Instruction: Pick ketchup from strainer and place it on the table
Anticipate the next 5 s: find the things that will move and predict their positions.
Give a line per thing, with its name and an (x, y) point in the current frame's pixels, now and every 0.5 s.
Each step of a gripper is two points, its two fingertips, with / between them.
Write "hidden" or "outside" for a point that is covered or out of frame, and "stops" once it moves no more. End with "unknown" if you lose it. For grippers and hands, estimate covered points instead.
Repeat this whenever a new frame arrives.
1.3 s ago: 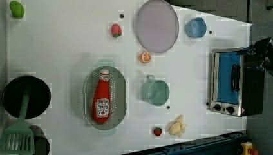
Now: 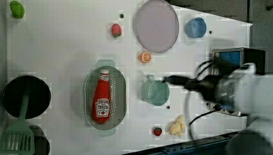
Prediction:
red plush ketchup bottle: (102, 98) (102, 98) (102, 98) (102, 98) (103, 97) (108, 97) (119, 89) (135, 74) (162, 68) (189, 62) (204, 60)
robot gripper: (163, 79)/(164, 81) (117, 104)/(119, 107) (107, 104)/(110, 107) (98, 104)/(102, 107) (95, 106)/(101, 107) (99, 106)/(104, 107) (109, 96)/(113, 98) (123, 79)/(127, 82) (152, 72)/(156, 75) (180, 65)/(184, 68) (196, 62)/(200, 65)

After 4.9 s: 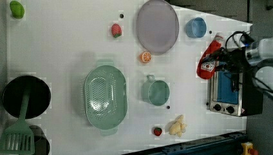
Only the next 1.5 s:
red plush ketchup bottle: (210, 58) (188, 68) (176, 77) (175, 79)
robot gripper: (202, 60)/(206, 63) (182, 70)/(185, 73) (182, 70)/(183, 73) (193, 62)/(194, 64)

